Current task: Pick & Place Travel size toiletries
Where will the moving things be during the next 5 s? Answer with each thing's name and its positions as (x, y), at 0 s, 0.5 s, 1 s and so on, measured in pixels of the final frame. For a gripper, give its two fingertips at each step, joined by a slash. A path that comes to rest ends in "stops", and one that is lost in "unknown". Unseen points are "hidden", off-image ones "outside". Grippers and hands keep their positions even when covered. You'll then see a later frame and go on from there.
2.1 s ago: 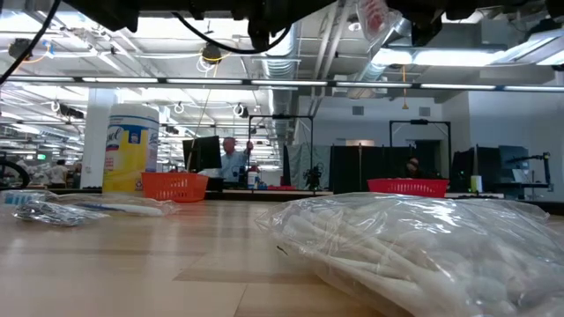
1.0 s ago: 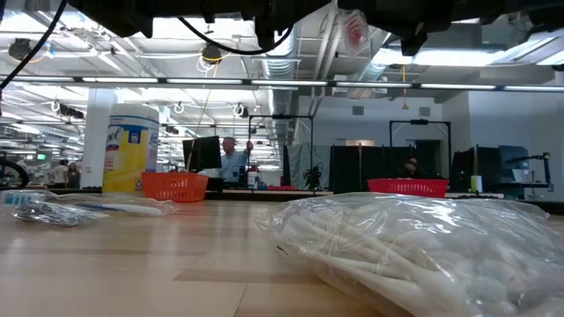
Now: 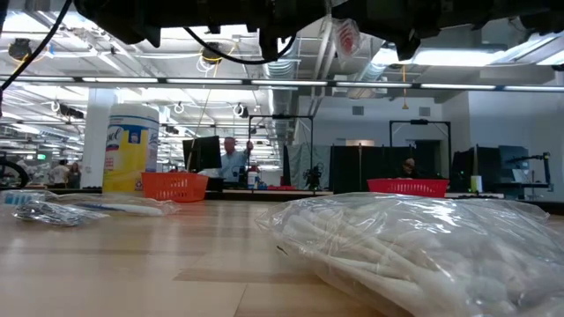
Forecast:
wrapped red toothbrush: (343, 23) (343, 24) (331, 35) (291, 42) (258, 63) (239, 98) (214, 113) (199, 130) (197, 152) (196, 154) (192, 163)
robot's left gripper: outside outside outside (293, 30)/(293, 29) (263, 65)/(264, 64) (243, 104)/(244, 104) (217, 111)/(218, 111) (204, 131)/(204, 131) (195, 156)/(196, 157) (197, 156)/(198, 156) (193, 161)/(194, 161)
robot's right gripper: (333, 19)/(333, 21) (333, 16)/(333, 21) (335, 4)/(336, 27) outside/(335, 27) (319, 16)/(317, 50) (370, 75)/(375, 80) outside/(368, 17) (372, 11)/(366, 33) (373, 18)/(367, 38) stops

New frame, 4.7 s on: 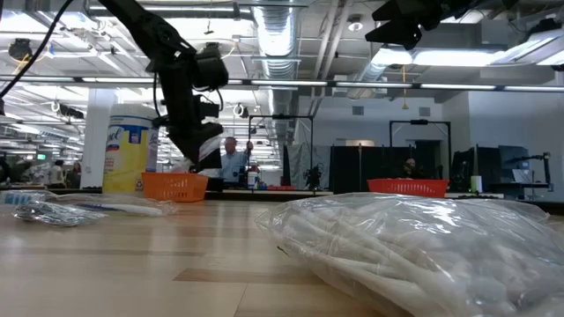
wrapped red toothbrush: (194, 157) (190, 167) (187, 174) (187, 175) (188, 175) (190, 175) stops
robot's left gripper: (194, 159)/(194, 160) (194, 166)/(194, 166) (187, 177)/(189, 177) (188, 178)/(190, 180) (185, 166)/(190, 174) (196, 158)/(201, 172) (206, 123)/(215, 130) (224, 103)/(229, 102) (231, 85)/(232, 82) (220, 66)/(219, 57) (190, 48)/(184, 34)
robot's right gripper: (373, 19)/(367, 38) (372, 20)/(366, 39) (373, 20)/(366, 39) (373, 21)/(366, 39) (373, 22)/(367, 40) (374, 24)/(367, 42) (375, 25)/(368, 42) (378, 26)/(370, 43) (400, 1)/(386, 22) outside outside

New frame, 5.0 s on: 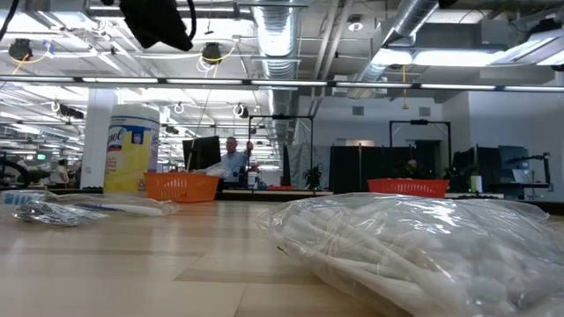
small clear packet of hairpins: (58, 213) (58, 213) (58, 213) (58, 213) (58, 213) (58, 214) (57, 215) (54, 215) (54, 213) (71, 198) (104, 162)
robot's left gripper: (190, 48)/(184, 34) (96, 157)/(76, 147) (72, 177)/(59, 177) (95, 174)/(48, 177) (81, 198)/(28, 211) (70, 215)/(12, 232) (59, 220)/(21, 230) (49, 223)/(31, 227) (50, 223)/(41, 225) (65, 219)/(59, 221) (91, 182)/(90, 182)

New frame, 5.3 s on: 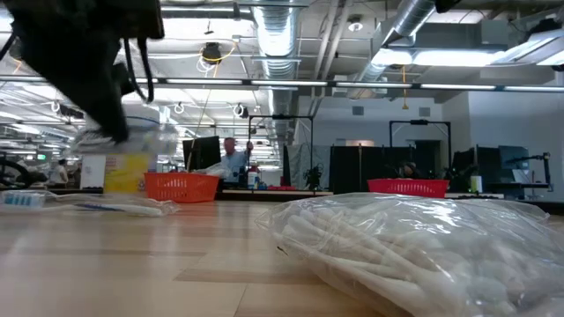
robot's left gripper: (125, 140)/(125, 140) outside outside outside outside outside outside outside outside outside outside

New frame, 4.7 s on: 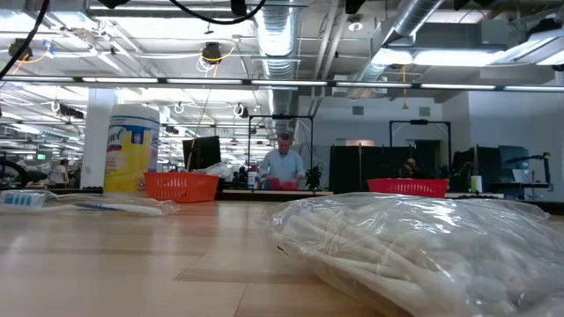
robot's left gripper: outside outside (284, 13)/outside (276, 7)/outside outside outside outside stops
robot's right gripper: outside outside outside (367, 58)/(367, 59) (532, 54)/(532, 55) outside outside outside outside outside outside

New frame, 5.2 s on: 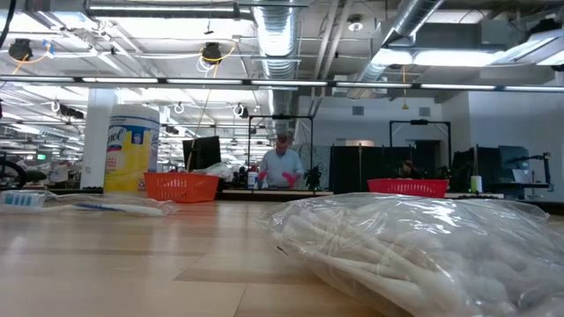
clear bag of cotton swabs: (421, 257) (421, 257) (421, 257) (421, 257) (421, 257) (419, 258) (414, 260) (409, 262) stops
clear bag of cotton balls: (476, 222) (476, 222) (476, 222) (476, 222) (476, 222) (457, 221) (409, 220) (361, 219) (333, 214) (304, 209) (281, 204)
robot's left gripper: outside outside outside outside outside outside outside outside (236, 22)/outside (217, 162)/(210, 176) (237, 154)/(232, 178)
robot's right gripper: outside outside outside outside (492, 89)/(482, 100) (464, 113)/(450, 121) (524, 238)/(500, 237) (391, 212)/(389, 211) (326, 187)/(326, 188) (321, 184)/(321, 184) (314, 182)/(314, 182)

